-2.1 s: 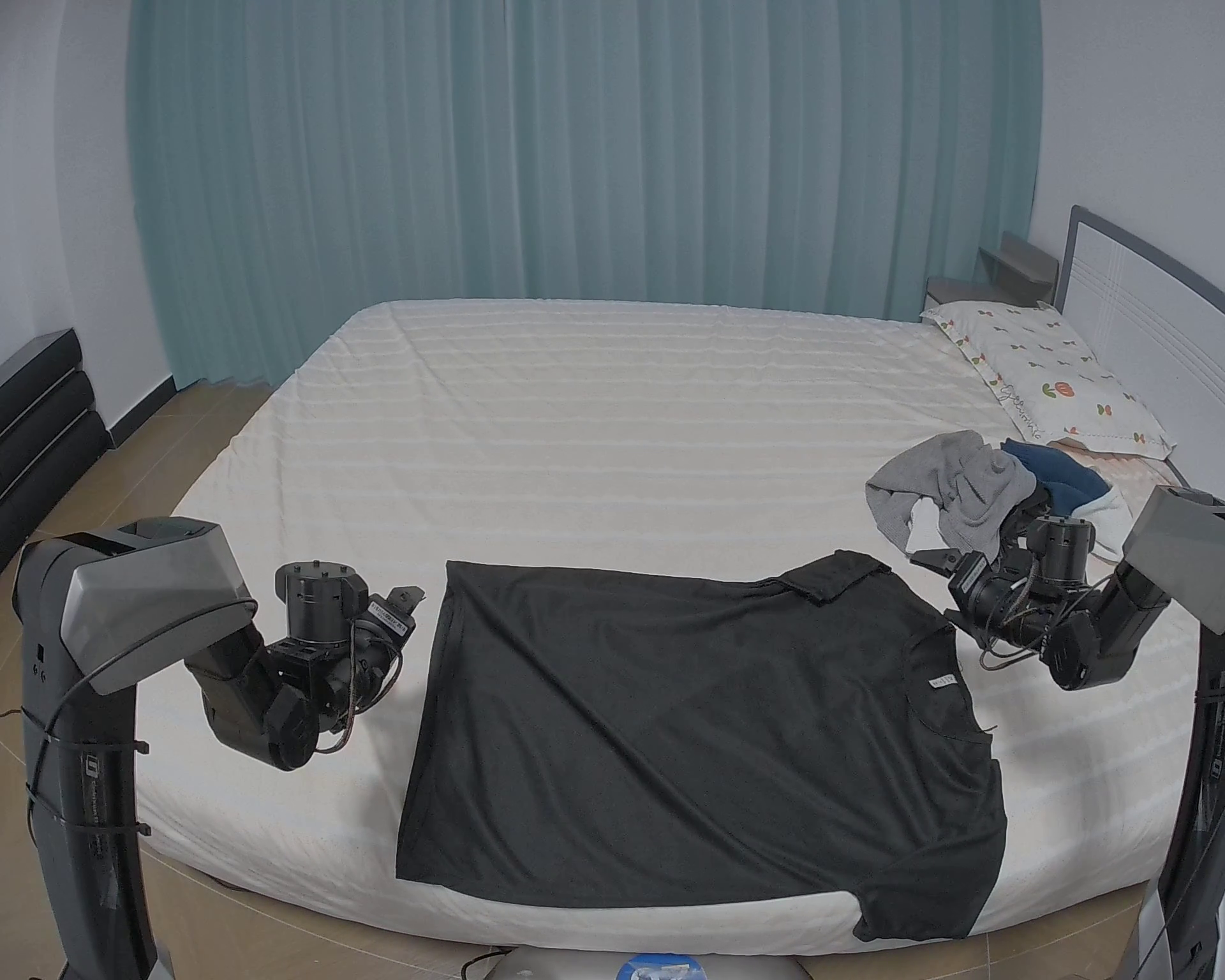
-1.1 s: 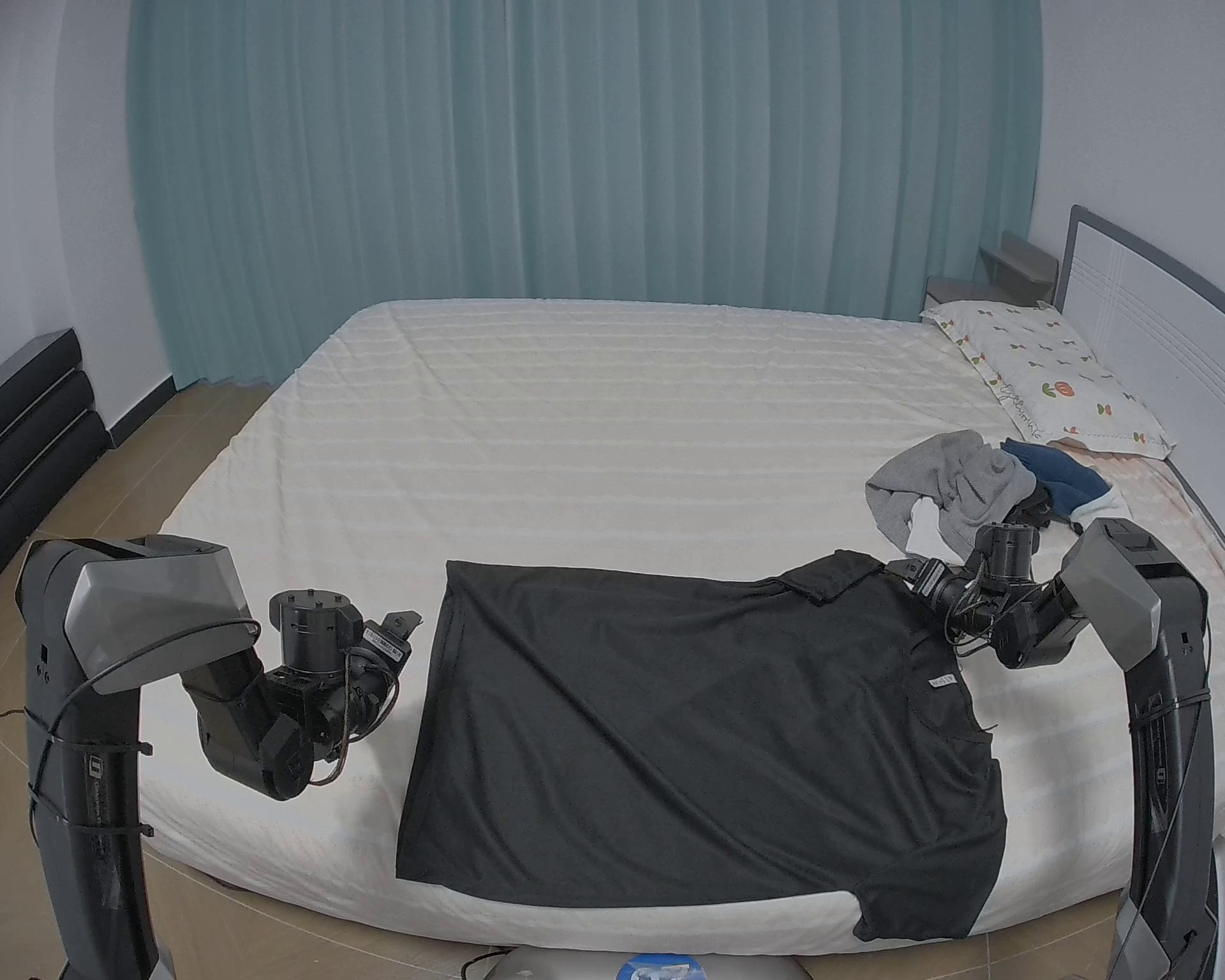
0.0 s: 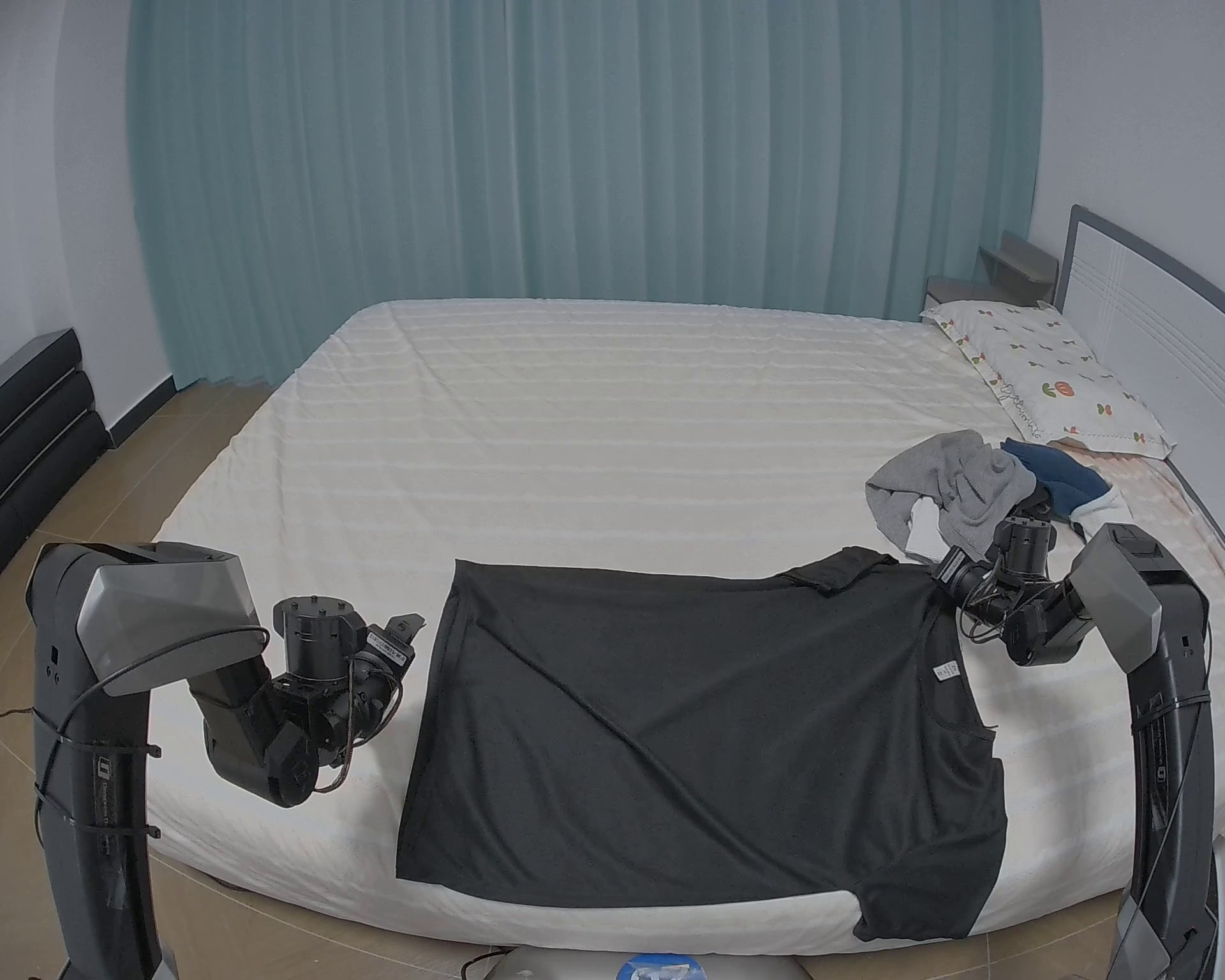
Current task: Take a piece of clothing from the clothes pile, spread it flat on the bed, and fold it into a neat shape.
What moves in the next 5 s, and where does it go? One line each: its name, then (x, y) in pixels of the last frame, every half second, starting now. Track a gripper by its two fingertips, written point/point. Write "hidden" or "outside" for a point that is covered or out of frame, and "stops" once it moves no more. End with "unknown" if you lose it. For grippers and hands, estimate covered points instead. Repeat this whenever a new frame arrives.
robot's right gripper: (938, 562)/(941, 565) (946, 559)/(948, 562) (932, 546)/(962, 579) (907, 520)/(939, 573) (848, 519)/(886, 573) (828, 522)/(868, 574) (816, 461)/(849, 508) (813, 487)/(856, 518) (799, 435)/(851, 453) (794, 511)/(848, 522) (830, 447)/(867, 489)

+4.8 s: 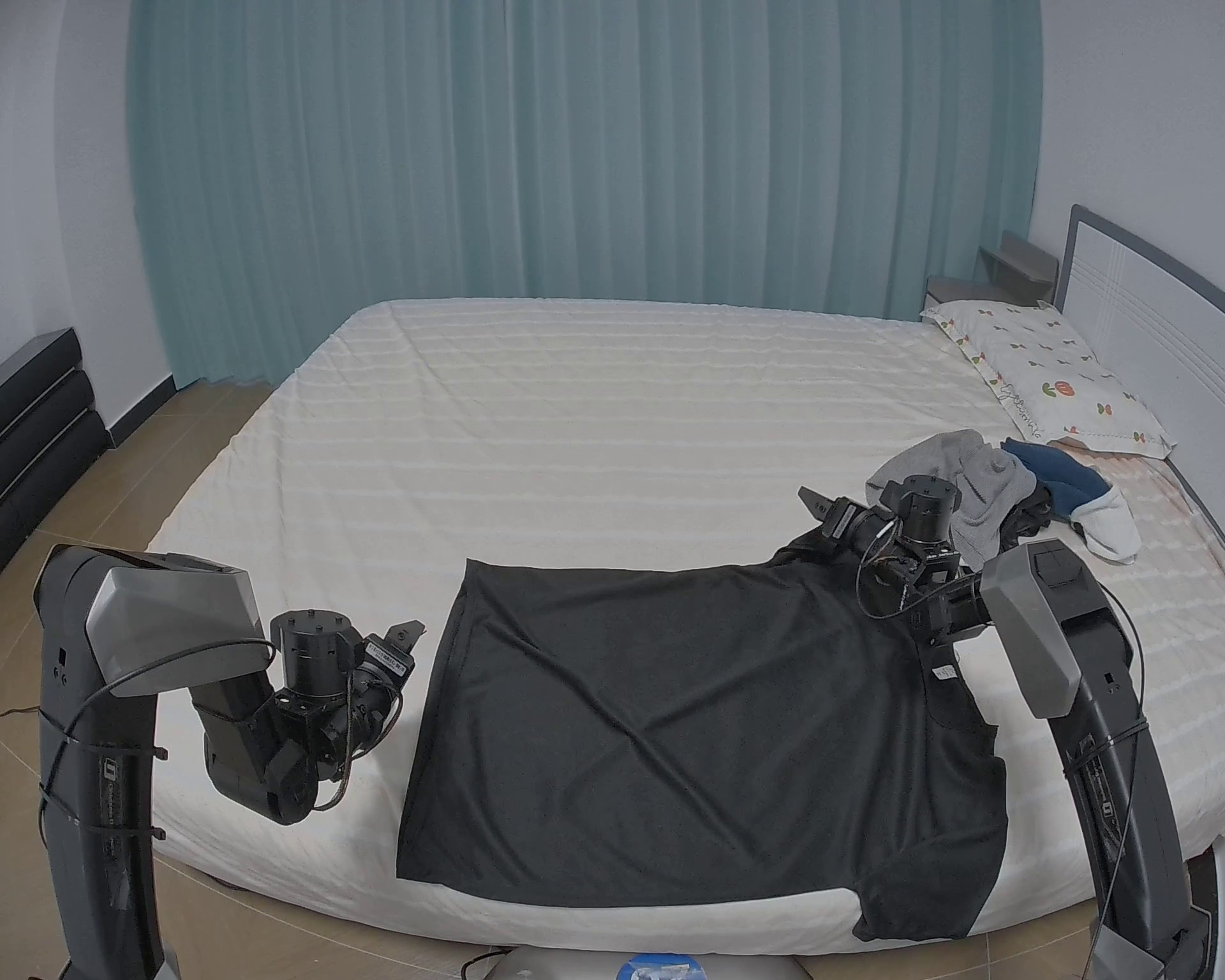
black T-shirt: (714, 729) (716, 725) (714, 729) (714, 729) (714, 729) (710, 680) (710, 670) (710, 660) stops
robot's left gripper: (384, 693)/(420, 627) (384, 692)/(420, 627) (384, 693)/(421, 627) (383, 691)/(420, 626) (390, 703)/(432, 643) (399, 725)/(447, 670) (401, 767)/(460, 723) (410, 770)/(476, 733) (425, 757)/(460, 738) (410, 766)/(415, 764) (404, 781)/(408, 779)
robot's right gripper: (813, 482)/(863, 506) (842, 432)/(872, 482) (838, 510)/(881, 550) (861, 524)/(905, 566) (895, 573)/(939, 616) (936, 647)/(974, 688) (950, 688)/(984, 730) (946, 699)/(981, 740) (945, 701)/(980, 742) (943, 714)/(981, 752) (937, 737)/(979, 769)

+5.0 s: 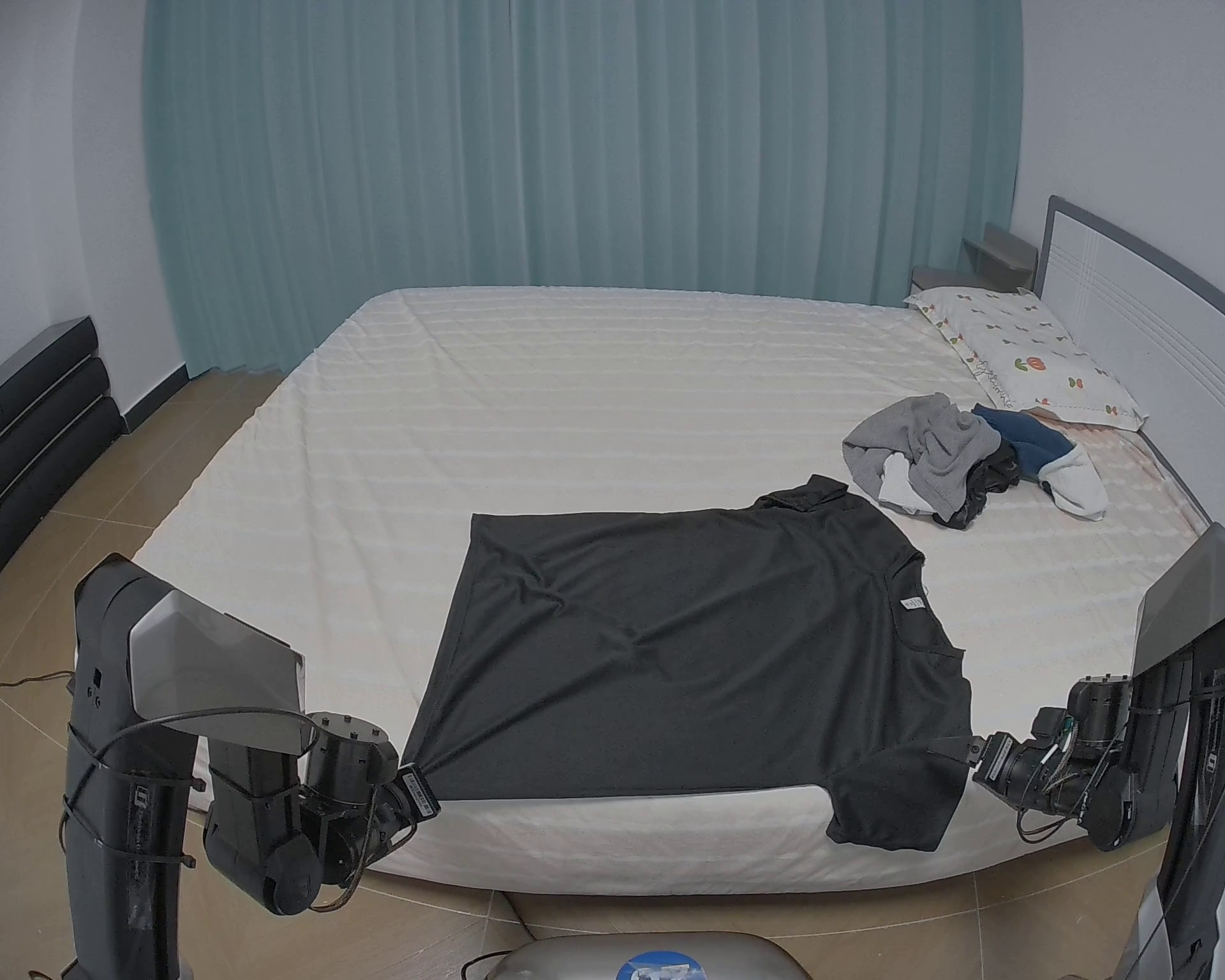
robot's left gripper: (404, 781)/(408, 779) (405, 779)/(410, 777) (410, 782)/(415, 780) (419, 793)/(424, 791) (401, 802)/(451, 786) (398, 788)/(466, 754) (400, 775)/(464, 736) stops
robot's right gripper: (937, 737)/(979, 769) (951, 752)/(964, 761) (983, 758)/(985, 760) (992, 757)/(995, 758) (975, 758)/(995, 767) (952, 707)/(989, 737) (952, 665)/(989, 699) (952, 675)/(987, 704) (972, 643)/(974, 644) (958, 635)/(971, 646) (955, 670)/(985, 705)

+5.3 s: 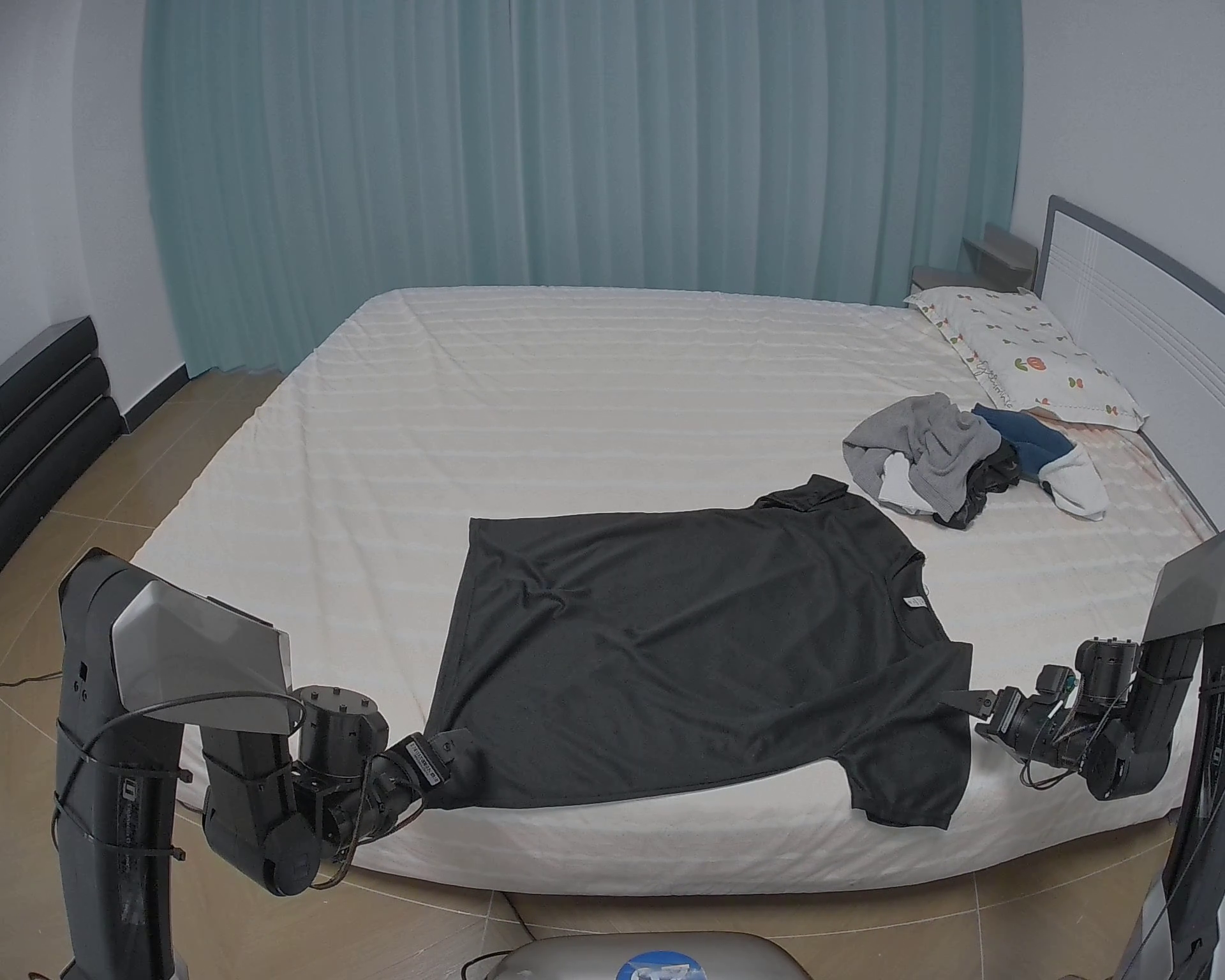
black T-shirt: (704, 653) (704, 653) (706, 653) (706, 653) (706, 653) (707, 652) (708, 650) (710, 652) (713, 657) (712, 670) (706, 683)
robot's left gripper: (402, 774)/(466, 734) (402, 774)/(466, 735) (403, 774)/(466, 734) (409, 784)/(480, 755) (418, 784)/(493, 766) (436, 779)/(448, 776) (415, 757)/(419, 755) (406, 739)/(410, 737) (397, 741)/(401, 740) (378, 769)/(382, 768) (369, 797)/(374, 797)
robot's right gripper: (947, 690)/(980, 721) (928, 699)/(962, 727) (958, 714)/(960, 716) (970, 709)/(972, 711) (968, 708)/(970, 710) (969, 709)/(971, 710) (966, 695)/(967, 696) (977, 711)/(979, 712) (993, 757)/(995, 758) (1000, 789)/(1003, 789) (1002, 799)/(1004, 799)

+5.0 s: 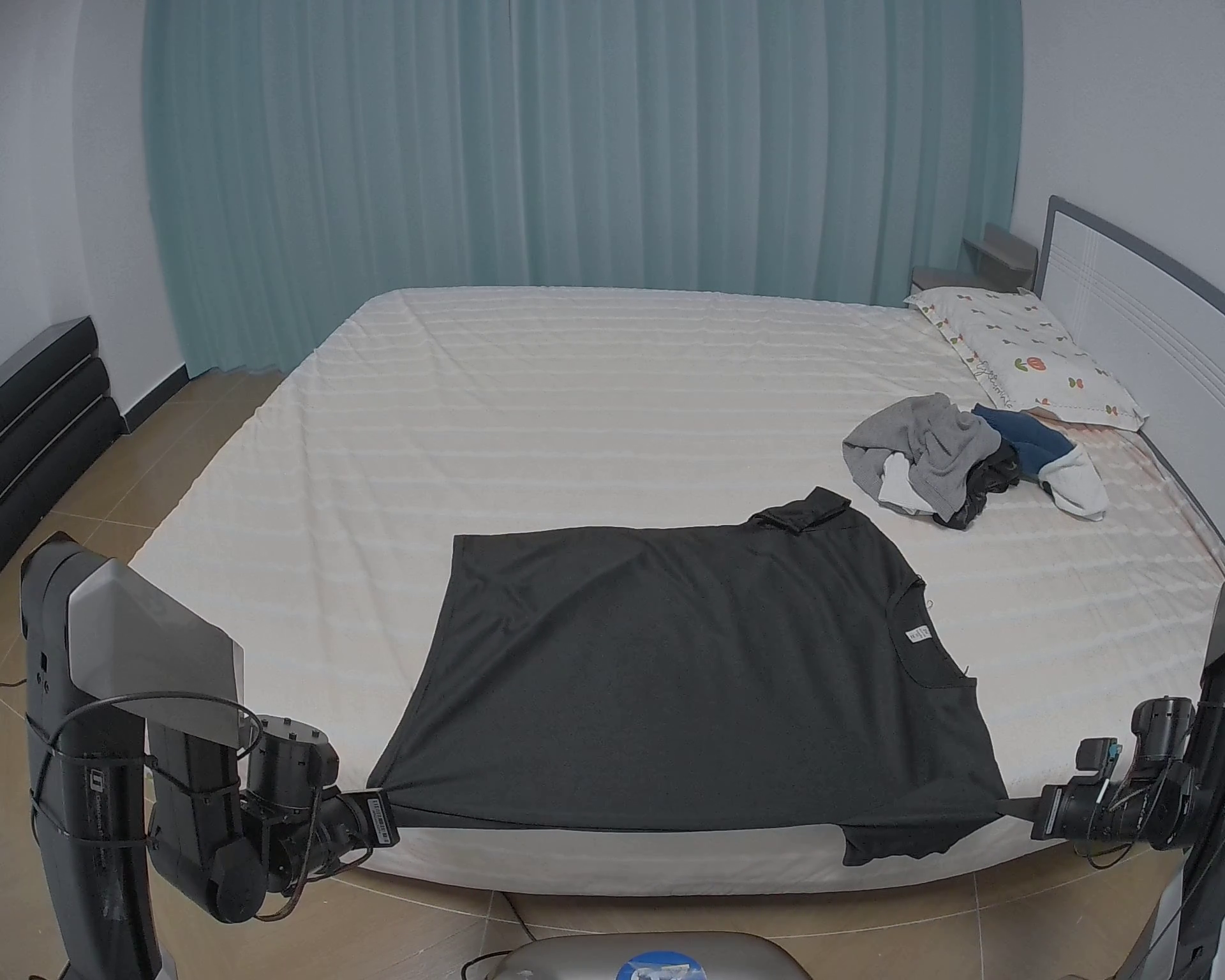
black T-shirt: (706, 683) (702, 695) (701, 677) (697, 653) (695, 645) stops
robot's left gripper: (369, 797)/(374, 797) (365, 816)/(370, 816) (376, 765)/(380, 764) (399, 679)/(402, 676) (385, 676)/(388, 673) (395, 680)/(398, 677) (405, 639)/(408, 636) (405, 634)/(408, 631) (415, 633)/(418, 630) (418, 642)/(430, 628) (385, 658)/(429, 603)
robot's right gripper: (1002, 799)/(1004, 799) (1002, 824)/(1005, 824) (1013, 760)/(1015, 760) (995, 680)/(997, 681) (1003, 644)/(1005, 645) (1012, 650)/(1013, 651) (977, 625)/(978, 627) (966, 609)/(968, 611) (955, 617)/(957, 619) (925, 617)/(941, 629) (930, 590)/(956, 629)

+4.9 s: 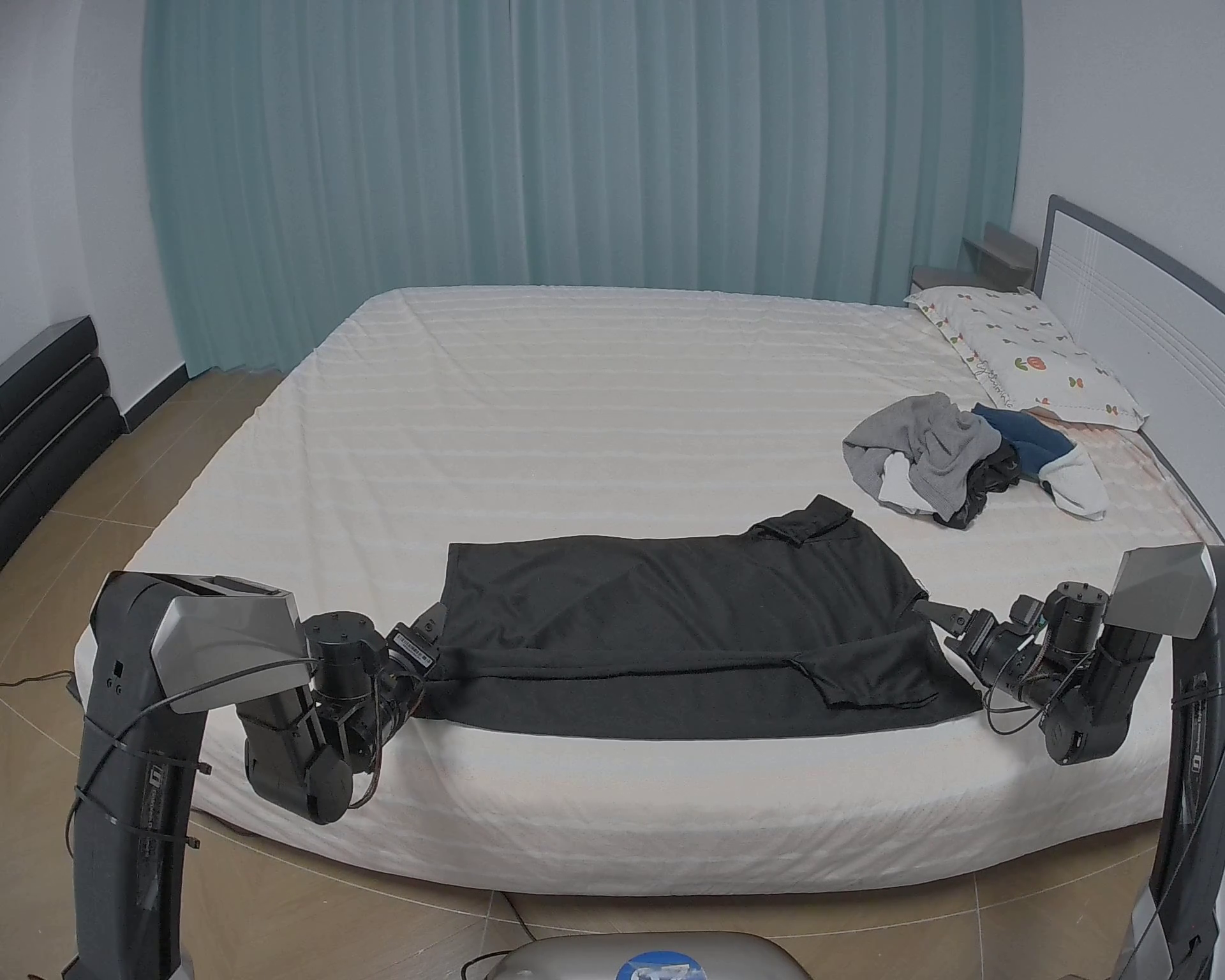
black T-shirt: (691, 637) (691, 643) (692, 666) (693, 685) stops
robot's left gripper: (394, 661)/(438, 607) (360, 658)/(402, 601) (365, 661)/(405, 600) (410, 685)/(459, 625) (440, 727)/(499, 672) (447, 733)/(505, 677) (438, 693)/(482, 625) (408, 637)/(435, 565) (385, 659)/(412, 586) (378, 673)/(404, 600) (377, 676)/(405, 604)
robot's right gripper: (924, 598)/(951, 634) (952, 577)/(972, 622) (957, 557)/(977, 602) (951, 551)/(977, 601) (957, 598)/(978, 653) (953, 610)/(974, 666) (949, 616)/(970, 671) (944, 625)/(966, 679) (909, 620)/(935, 673) (776, 663)/(827, 711) (716, 675)/(775, 721)

